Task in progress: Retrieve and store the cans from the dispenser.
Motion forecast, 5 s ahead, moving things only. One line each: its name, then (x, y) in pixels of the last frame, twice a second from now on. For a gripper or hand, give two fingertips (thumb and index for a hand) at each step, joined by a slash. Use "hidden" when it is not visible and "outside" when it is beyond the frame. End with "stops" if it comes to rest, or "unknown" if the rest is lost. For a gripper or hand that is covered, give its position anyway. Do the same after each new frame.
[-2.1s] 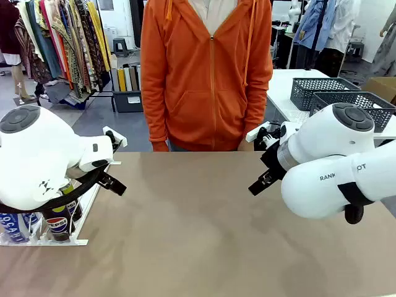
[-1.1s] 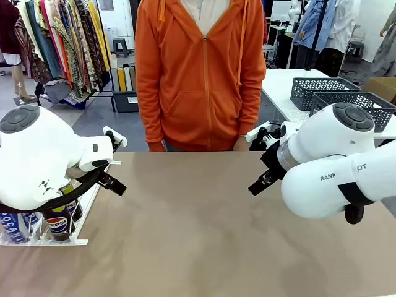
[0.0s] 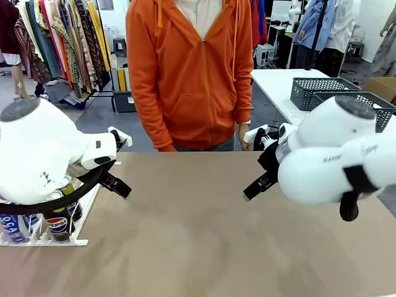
dark gray plastic basket: (353, 113) (353, 113) (353, 113) (340, 134) (325, 161) (314, 178) (311, 181) (308, 183) stops
hand on the left: (176, 165)/(172, 173) (250, 136)/(252, 146) (324, 107)/(332, 119) (317, 113)/(322, 126) (289, 127)/(290, 141) (256, 139)/(254, 153) (215, 150)/(211, 161) (173, 160)/(169, 169) (159, 163)/(155, 171) (160, 162)/(156, 171) (163, 163)/(159, 171)
hand on the right: (241, 144)/(244, 152) (273, 121)/(278, 124) (305, 97)/(313, 96) (315, 107)/(323, 107) (319, 126)/(328, 128) (308, 139)/(316, 143) (275, 144)/(281, 150) (243, 149)/(246, 157) (235, 155)/(238, 163) (234, 153)/(237, 162) (231, 154)/(234, 162)
robot's left gripper: (128, 197)/(107, 184) (88, 151)/(76, 153) outside outside outside outside outside outside (10, 193)/outside (21, 203)/outside (25, 210)/outside
robot's right gripper: (265, 185)/(244, 197) (302, 157)/(287, 150) outside outside outside outside stops

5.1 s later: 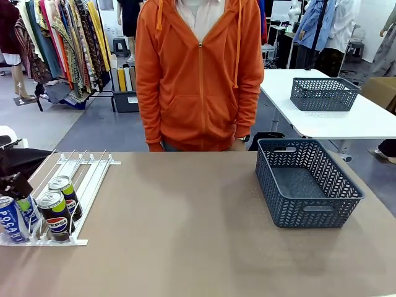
blue Pocari Sweat can: (12, 218) (8, 214) (4, 209) (1, 205) hidden hidden (54, 160) (144, 163) (168, 183) (192, 202) (196, 207)
blue Pocari Sweat can: (22, 203) (21, 204) (21, 206) (20, 208) (15, 216) stops
hand on the left: (163, 163)/(160, 171) (164, 164)/(160, 172) (165, 165)/(161, 173) (165, 165)/(162, 174) (166, 164)/(163, 172) (176, 162)/(172, 171) (188, 161)/(185, 170) (187, 160)/(184, 170) outside outside outside
hand on the right: (230, 154)/(233, 162) (230, 154)/(233, 162) (229, 154)/(232, 162) (229, 154)/(232, 162) (235, 152)/(238, 161) (249, 154)/(252, 162) (265, 153)/(268, 161) (260, 130)/(263, 136) (246, 72)/(250, 74) (232, 13)/(237, 12) (240, 48)/(244, 50)
robot's left gripper: (25, 210)/outside (20, 211)/outside (17, 211)/outside outside outside outside (39, 138)/(17, 136) (181, 172)/(164, 165) (208, 204)/(193, 195) (205, 205)/(191, 195) (211, 203)/(188, 187)

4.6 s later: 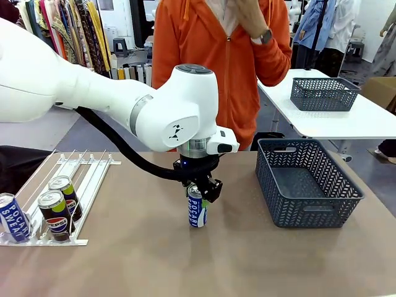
blue Pocari Sweat can: (197, 206) (196, 207) (196, 208) (196, 209) (247, 172) (291, 156) (301, 164) stops
hand on the left: outside outside (198, 146)/(194, 152) (202, 171)/(199, 184) (251, 149)/(248, 165) (301, 136)/(293, 150) (287, 141)/(278, 151) (220, 139)/(217, 147) (196, 156)/(192, 164) (200, 162)/(196, 171) (200, 160)/(196, 169)
hand on the right: (230, 2)/(235, 0) (242, 60)/(247, 62) (255, 118)/(259, 125) (258, 141)/(261, 149) outside outside outside (277, 150)/(280, 158) stops
robot's left gripper: (205, 206)/(191, 195) (213, 198)/(188, 182) (145, 155)/(121, 145) outside outside outside outside outside outside (10, 187)/outside (27, 199)/outside

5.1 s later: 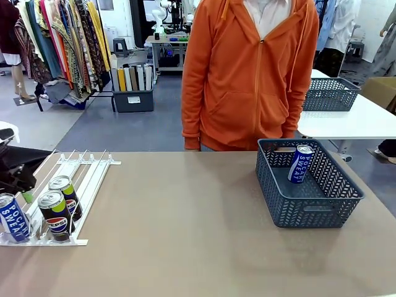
blue Pocari Sweat can: (14, 218) (14, 218) (15, 218) (12, 212) (2, 183) hidden (36, 140) (130, 160) (181, 187) (179, 200) (179, 199)
hand on the left: (199, 159)/(196, 168) (191, 155)/(187, 164) (180, 155)/(176, 163) (175, 157)/(171, 165) (174, 158)/(171, 167) (176, 158)/(172, 167) (176, 158)/(173, 166) (176, 158)/(173, 166) outside outside outside
hand on the right: (278, 151)/(281, 158) (271, 152)/(274, 159) (251, 152)/(255, 160) (245, 152)/(249, 160) stops
robot's left gripper: (29, 202)/outside (29, 205)/outside (23, 209)/outside (20, 208)/outside outside outside outside (140, 155)/(121, 155) (188, 184)/(173, 178) (188, 199)/(174, 190) (188, 197)/(173, 188)

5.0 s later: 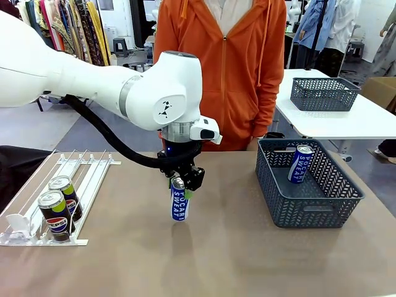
blue Pocari Sweat can: (179, 199) (178, 201) (178, 204) (178, 204) (223, 170) (277, 145) (279, 162) stops
hand on the left: outside outside (198, 137)/(195, 144) (192, 168)/(189, 179) (231, 148)/(226, 162) (288, 126)/(281, 137) (279, 145)/(274, 154) (208, 152)/(204, 160) (198, 158)/(194, 166) (218, 146)/(216, 153) (251, 142)/(249, 158)
hand on the right: (246, 153)/(250, 161) (247, 153)/(250, 161) (247, 153)/(251, 161) (249, 150)/(252, 158) outside outside outside (273, 150)/(277, 158) (277, 149)/(281, 157) (298, 141)/(310, 141) (309, 142)/(321, 144)
robot's left gripper: (188, 197)/(173, 188) (193, 196)/(170, 181) (180, 167)/(155, 156) (58, 125)/(41, 134) outside outside outside outside (17, 149)/outside (52, 178)/(18, 179) (54, 183)/(20, 183)

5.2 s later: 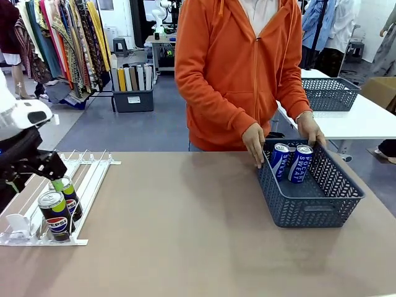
dark gray plastic basket: (308, 183) (346, 150) (353, 120) (355, 113) stops
blue Pocari Sweat can: (301, 164) (330, 137) (331, 114) (335, 108) stops
blue Pocari Sweat can: (278, 162) (318, 140) (332, 119) (338, 112) stops
black and lime Pepsi can: (56, 216) (56, 216) (56, 216) (56, 216) (55, 214) (46, 199) (27, 164) (22, 155) (58, 151) (144, 135) (204, 173)
black and lime Pepsi can: (66, 199) (66, 199) (66, 199) (66, 199) (66, 199) (64, 201) (57, 215) stops
hand on the left: (264, 142)/(262, 162) (321, 134)/(322, 144) (343, 114)/(345, 122) (325, 113)/(332, 125) (241, 153)/(238, 161) (195, 157)/(192, 166) (197, 154)/(193, 163) (199, 157)/(195, 165) (240, 145)/(236, 153) (300, 103)/(298, 111) (314, 90)/(314, 97)
hand on the right: (311, 144)/(323, 147) (321, 118)/(331, 116) (311, 98)/(320, 97) (303, 104)/(311, 105) (272, 145)/(274, 151) (271, 152)/(274, 161) (269, 151)/(273, 159) (273, 149)/(277, 157) (274, 147)/(278, 151) outside outside
robot's left gripper: (58, 189)/(23, 189) (69, 195)/(35, 196) (72, 204)/(38, 205) (70, 206)/(39, 206) (66, 207)/(44, 208) (58, 191)/(34, 191) (30, 146)/(3, 148) (20, 139)/outside (30, 140)/(4, 143) (144, 123)/(122, 123) (212, 166)/(195, 160)

